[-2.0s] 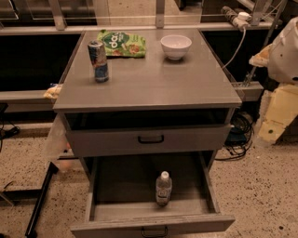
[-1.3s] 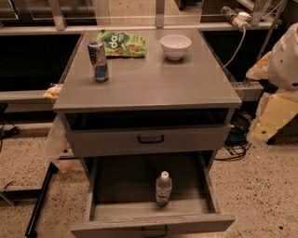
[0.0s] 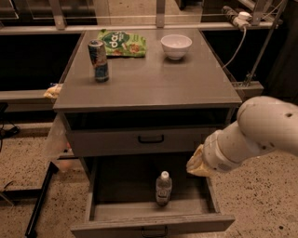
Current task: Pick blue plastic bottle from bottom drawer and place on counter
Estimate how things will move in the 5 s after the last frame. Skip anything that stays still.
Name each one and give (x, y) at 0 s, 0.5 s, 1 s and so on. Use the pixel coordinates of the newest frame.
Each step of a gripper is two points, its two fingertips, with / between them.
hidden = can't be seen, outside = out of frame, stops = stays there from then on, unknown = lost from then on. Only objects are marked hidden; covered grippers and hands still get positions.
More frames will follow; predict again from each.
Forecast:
robot gripper: (187, 171)/(187, 166) (188, 173)/(187, 168) (188, 180)/(188, 175) (187, 185)/(187, 181) (184, 185)/(184, 181) (180, 190)/(182, 177) (175, 206)/(182, 165) (169, 206)/(176, 165) (163, 206)/(170, 165) (161, 203)/(166, 169) (160, 194)/(166, 176)

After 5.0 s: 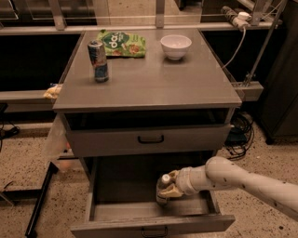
clear plastic bottle with white cap: (163, 190) (166, 179) (168, 169) (169, 153) (170, 137) (171, 117) (171, 86) (168, 83) (166, 73) (165, 63) (167, 59)
robot gripper: (160, 194)/(166, 176) (162, 183)/(167, 164) (163, 172)/(169, 152) (164, 156)/(170, 135) (165, 140)/(171, 118) (165, 120)/(171, 97) (164, 90)/(170, 66) (161, 86)/(167, 62) (158, 75)/(164, 53) (157, 63)/(164, 42) (159, 57)/(165, 38)

